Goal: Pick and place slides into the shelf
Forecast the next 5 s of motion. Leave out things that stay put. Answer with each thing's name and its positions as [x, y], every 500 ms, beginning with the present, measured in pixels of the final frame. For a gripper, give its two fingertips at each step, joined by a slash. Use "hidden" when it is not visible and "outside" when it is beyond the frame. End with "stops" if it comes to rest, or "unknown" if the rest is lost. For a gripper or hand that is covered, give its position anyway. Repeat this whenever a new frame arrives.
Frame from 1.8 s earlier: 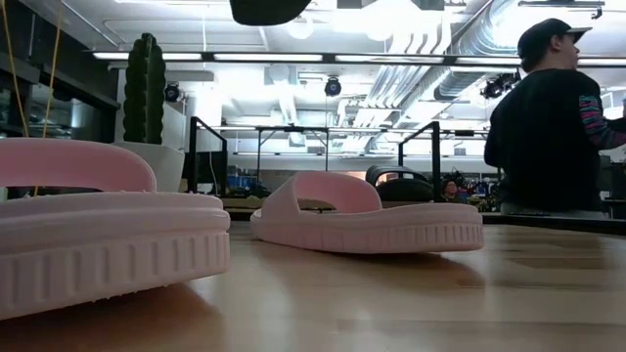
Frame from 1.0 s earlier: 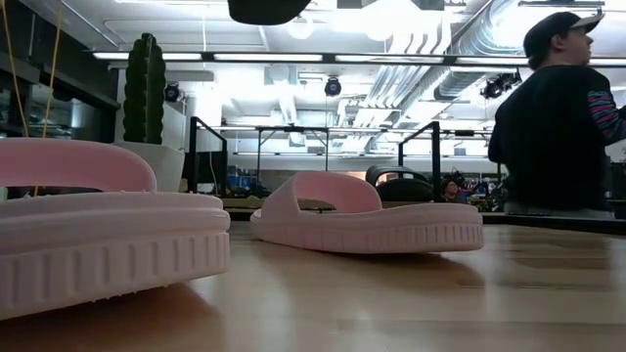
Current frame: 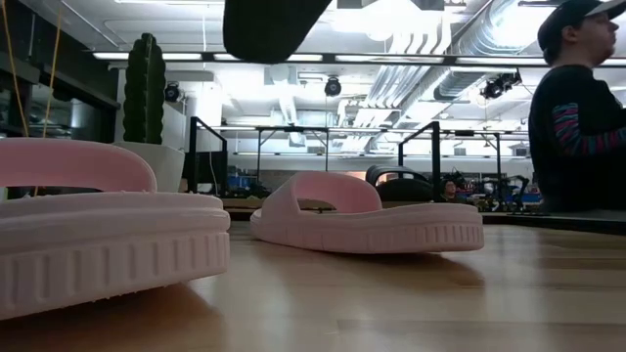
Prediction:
black slide sandal: [276, 16] [292, 22] [323, 33] [330, 45] [322, 64] [342, 85] [345, 106] [345, 120] [340, 135] [337, 150] [340, 157]
robot's right gripper: outside outside outside [353, 6]/[352, 4] [339, 28]/[338, 27] [357, 60]/[357, 59] [357, 91]/[357, 89] [355, 104]/[355, 103] [349, 114]/[349, 113] [344, 138]/[344, 137] [350, 144]/[350, 142]

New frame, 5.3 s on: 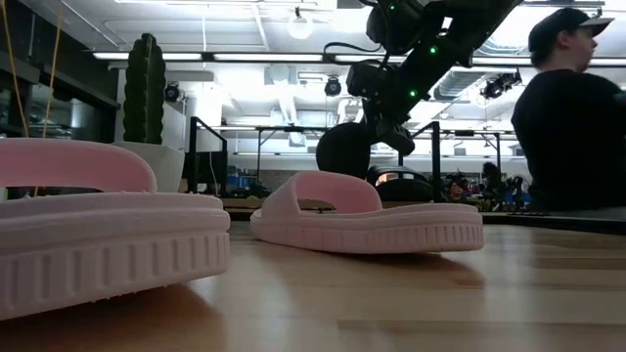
black slide sandal: [343, 159] [344, 161] [344, 161] [346, 165] [346, 167] [345, 170] [345, 174] [345, 181] stops
robot's right gripper: [353, 147]/[353, 146] [354, 151]/[354, 150] [354, 152]/[354, 151] [357, 159]/[356, 155] [358, 162]/[357, 158] [360, 166]/[357, 156] [357, 167]/[354, 159] [367, 176]/[361, 166] [380, 171]/[373, 164] [385, 149]/[377, 145] [385, 144]/[376, 142]

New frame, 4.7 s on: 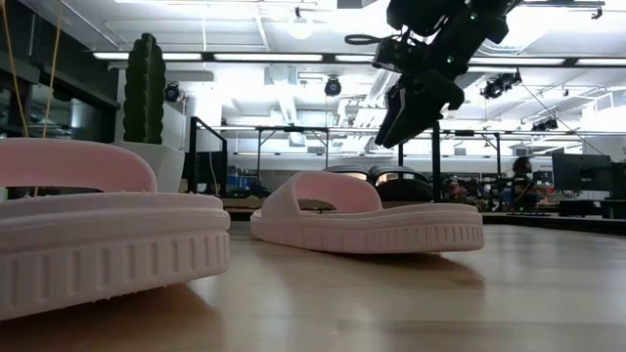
robot's right gripper: [384, 147]/[377, 144] [384, 144]/[376, 142] [378, 140]/[371, 138] [376, 137]/[369, 137] [372, 124]/[362, 120] [366, 80]/[355, 76] [382, 76]/[367, 73] [383, 58]/[367, 53] [383, 77]/[367, 64] [377, 99]/[363, 77] [372, 108]/[362, 83]

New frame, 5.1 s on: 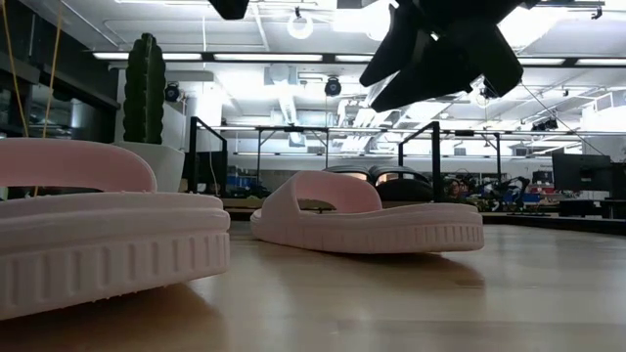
pink slide sandal: [362, 218] [362, 218] [362, 218] [362, 218] [362, 217] [362, 215] [363, 213] [366, 195] [376, 167] [381, 135] [379, 119]
robot's right gripper: [372, 108]/[362, 83] [364, 153]/[352, 119] [355, 175]/[342, 139] [345, 196]/[335, 159] [331, 199]/[325, 167] [328, 188]/[326, 182] [328, 183]/[328, 182] [332, 160]/[331, 160] [348, 138]/[348, 138] [358, 113]/[358, 113] [362, 97]/[362, 97]

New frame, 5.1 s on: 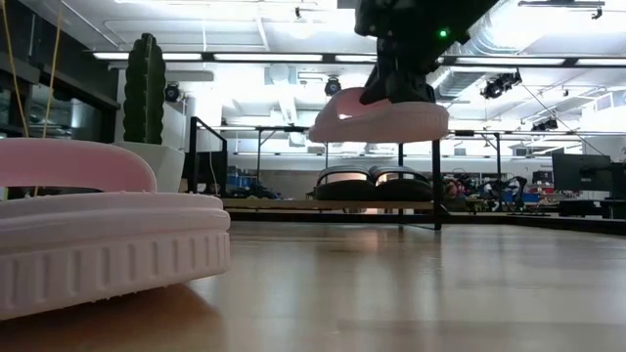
pink slide sandal: [378, 118] [373, 98] [365, 87] [362, 96] [350, 105] [338, 113] [319, 123] [308, 138] [299, 148] [296, 157] [294, 168]
robot's right gripper: [362, 99]/[362, 99] [366, 82]/[366, 82] [361, 70]/[361, 70] [365, 84]/[365, 84] [351, 90]/[351, 90] [346, 102]/[346, 102] [323, 111]/[323, 111] [316, 121]/[316, 121] [306, 135]/[306, 135] [301, 138]/[301, 138] [302, 157]/[302, 157]

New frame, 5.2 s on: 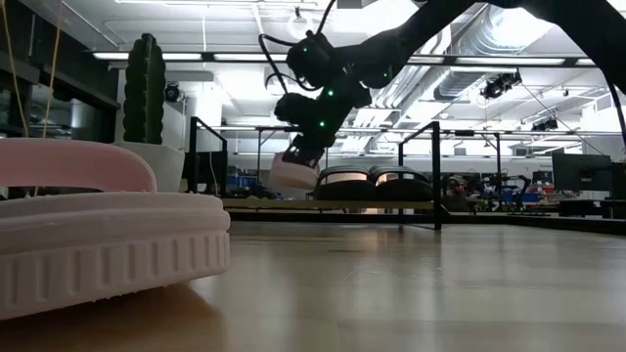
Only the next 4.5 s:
pink slide sandal: [293, 172] [300, 183] stops
robot's right gripper: [302, 158]/[302, 158] [307, 173]/[307, 173] [306, 176]/[307, 176] [304, 178]/[307, 173] [295, 166]/[298, 158] [297, 170]/[300, 162] [290, 150]/[294, 143] [308, 142]/[312, 136] [305, 120]/[307, 115] [303, 100]/[304, 96]

